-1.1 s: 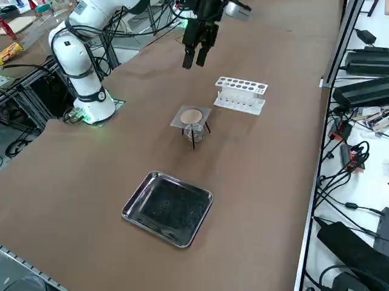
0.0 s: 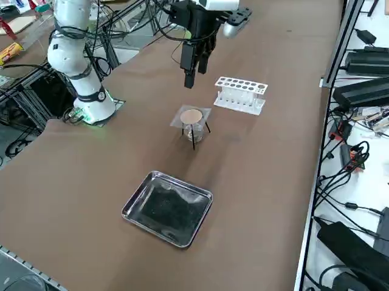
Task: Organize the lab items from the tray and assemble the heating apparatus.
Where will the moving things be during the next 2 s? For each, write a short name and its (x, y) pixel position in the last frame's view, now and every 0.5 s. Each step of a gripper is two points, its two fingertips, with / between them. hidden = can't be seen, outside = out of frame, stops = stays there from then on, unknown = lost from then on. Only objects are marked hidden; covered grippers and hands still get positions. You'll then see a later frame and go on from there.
gripper: (188, 86)/(202, 73) (192, 71)/(206, 57) (192, 40)/(206, 26) (177, 33)/(191, 20) (173, 29)/(186, 16)

